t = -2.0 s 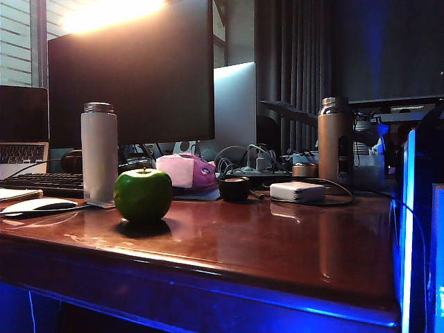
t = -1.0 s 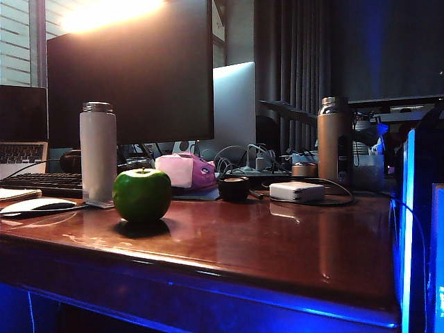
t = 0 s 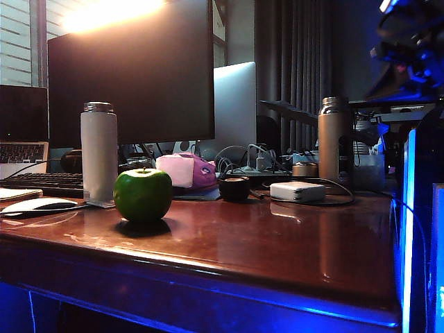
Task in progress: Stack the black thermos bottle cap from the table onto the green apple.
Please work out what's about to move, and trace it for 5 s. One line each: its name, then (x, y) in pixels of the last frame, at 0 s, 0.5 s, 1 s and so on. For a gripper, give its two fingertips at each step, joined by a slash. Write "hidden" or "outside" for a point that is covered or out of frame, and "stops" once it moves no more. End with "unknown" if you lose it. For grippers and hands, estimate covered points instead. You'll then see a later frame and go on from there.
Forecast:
black thermos bottle cap: (234, 189) (234, 189) (234, 189) (234, 189) (234, 189) (234, 189) (234, 189) (235, 189) (235, 179) (235, 170) (222, 146)
robot's right gripper: (376, 94)/(378, 94) (338, 104)/(378, 100) (302, 145)/(329, 144) (262, 168)/(284, 166) (237, 183)/(258, 175) (230, 189)/(250, 178) (224, 191)/(245, 180) (228, 191)/(243, 182) (228, 187)/(243, 180) (227, 172)/(244, 170) (218, 139)/(233, 141)

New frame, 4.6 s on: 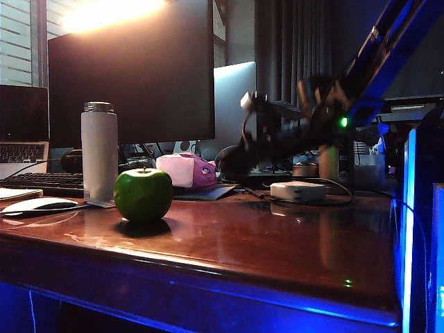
black thermos bottle cap: (234, 167) (218, 139) (199, 117) (177, 122) (167, 130) (162, 124) (154, 139) (149, 149) (147, 153) stops
robot's right gripper: (226, 161)/(242, 160) (215, 130)/(230, 133) (191, 107)/(206, 112) (164, 108)/(180, 114) (153, 119)/(171, 122) (150, 113)/(169, 112) (137, 136)/(157, 133) (133, 143)/(154, 139) (130, 146)/(152, 141) (130, 146)/(153, 140) (125, 145)/(148, 140)

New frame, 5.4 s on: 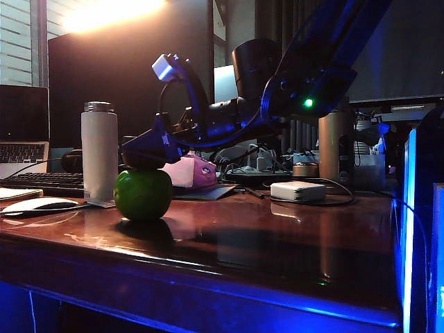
robot's right gripper: (126, 146)/(150, 141) (128, 147)/(152, 141) (128, 148)/(152, 142) (127, 147)/(152, 141) (124, 153)/(155, 146) (124, 152)/(154, 146) (125, 140)/(155, 135) (137, 76)/(169, 76) outside outside outside

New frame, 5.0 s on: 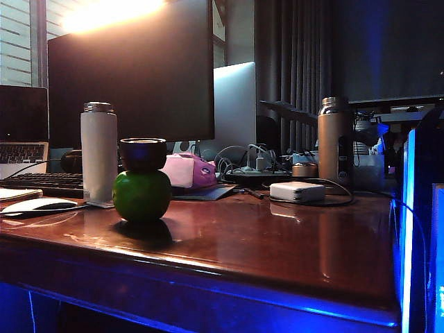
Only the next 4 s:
robot's left gripper: outside outside outside outside (23, 2)/(23, 2) outside outside outside outside

